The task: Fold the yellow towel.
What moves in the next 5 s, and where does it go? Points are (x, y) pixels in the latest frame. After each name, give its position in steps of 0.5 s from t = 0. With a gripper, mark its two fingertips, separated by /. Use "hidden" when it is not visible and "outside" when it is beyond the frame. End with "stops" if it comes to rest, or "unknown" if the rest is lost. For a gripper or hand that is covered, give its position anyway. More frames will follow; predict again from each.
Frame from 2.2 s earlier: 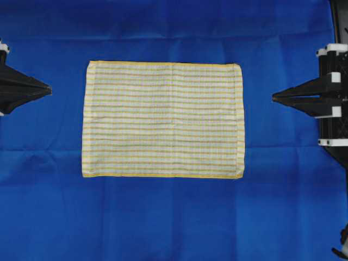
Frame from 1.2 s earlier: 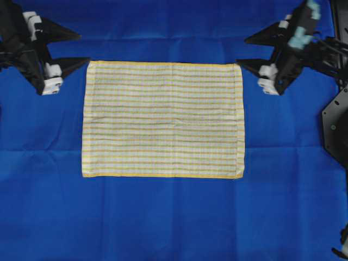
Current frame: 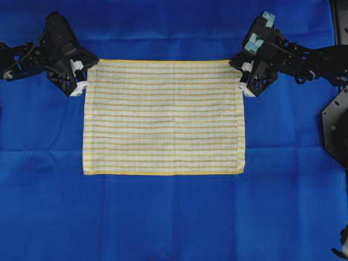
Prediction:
yellow striped towel: (164, 117) (164, 115) (163, 112) (163, 124) (162, 137) (161, 141) (161, 141) (161, 141) (161, 141) (161, 140) (162, 133)
robot's left gripper: (96, 58)/(98, 61) (93, 51)/(95, 53) (92, 47)/(94, 50) (87, 87)/(88, 89) (82, 133)/(82, 136) (83, 143)/(83, 146) (86, 135)/(86, 159) (87, 98)/(92, 123) (90, 92)/(97, 114) (92, 102)/(94, 109) (91, 102)/(91, 104)
robot's right gripper: (233, 63)/(235, 60) (233, 59)/(235, 56) (236, 58)/(238, 55) (237, 89)/(239, 85) (239, 137)/(240, 132) (232, 152)/(233, 147) (231, 170)/(234, 144) (234, 133)/(242, 106) (230, 125)/(241, 101) (233, 122)/(238, 110) (237, 112)/(239, 108)

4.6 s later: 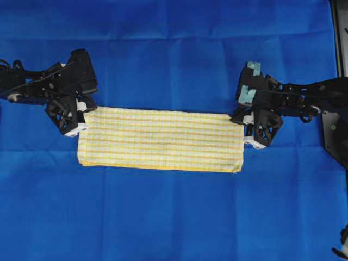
yellow striped towel: (161, 140) (163, 131) (169, 109) (176, 87) (183, 79) (196, 84) (205, 87) (199, 92) (189, 99) (178, 104) (168, 107)
robot's left gripper: (92, 106)/(93, 108) (91, 99)/(91, 102) (90, 105)/(90, 108) (103, 141)/(103, 143) (159, 155)/(159, 158) (207, 163)/(207, 166) (220, 164)/(220, 167) (231, 165)/(232, 168) (189, 168)/(189, 171) (170, 168)/(170, 171) (165, 150)/(165, 178)
robot's right gripper: (234, 119)/(236, 115) (239, 107)/(240, 104) (240, 92)/(241, 88) (220, 38)/(222, 35) (202, 7)/(205, 4) (201, 1)/outside (211, 1)/outside (218, 2)/outside (178, 16)/(180, 12) (164, 23)/(166, 19) (155, 38)/(169, 14)

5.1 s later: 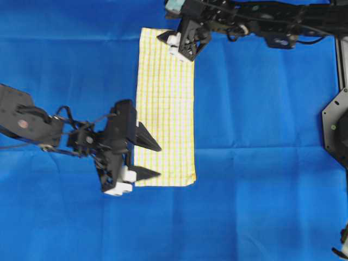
yellow striped towel: (165, 108) (165, 108) (165, 108) (165, 108) (165, 108) (165, 104) (165, 106) (164, 108) (164, 109) (164, 120) (163, 128)
robot's left gripper: (161, 149)/(161, 176) (144, 93)/(149, 125) (139, 70)/(146, 103) (134, 25)/(147, 57) (137, 13)/(152, 40) (150, 27)/(155, 35) (152, 29)/(154, 32) (150, 21)/(152, 24) (146, 61)/(147, 64) (147, 124)/(148, 128) (144, 147)/(145, 151)
robot's right gripper: (157, 35)/(170, 12) (193, 42)/(206, 17) (201, 75)/(211, 47) (192, 47)/(208, 23) (184, 40)/(201, 21) (188, 37)/(196, 30) (190, 29)/(193, 26) (189, 20)/(192, 17) (186, 58)/(188, 54) (185, 110)/(187, 106) (184, 134)/(186, 129)

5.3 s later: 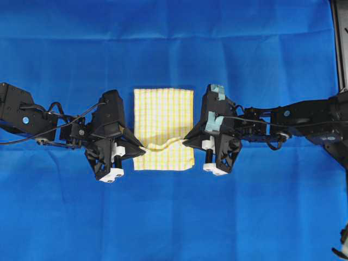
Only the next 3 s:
robot's left gripper: (144, 148)/(145, 152) (142, 148)/(143, 154) (130, 129)/(131, 156) (95, 120)/(91, 149) (67, 116)/(59, 145) (53, 107)/(48, 134) (53, 106)/(47, 134)
robot's right gripper: (185, 143)/(186, 138) (184, 152)/(188, 134) (197, 155)/(199, 124) (256, 149)/(251, 114) (286, 148)/(279, 114) stops

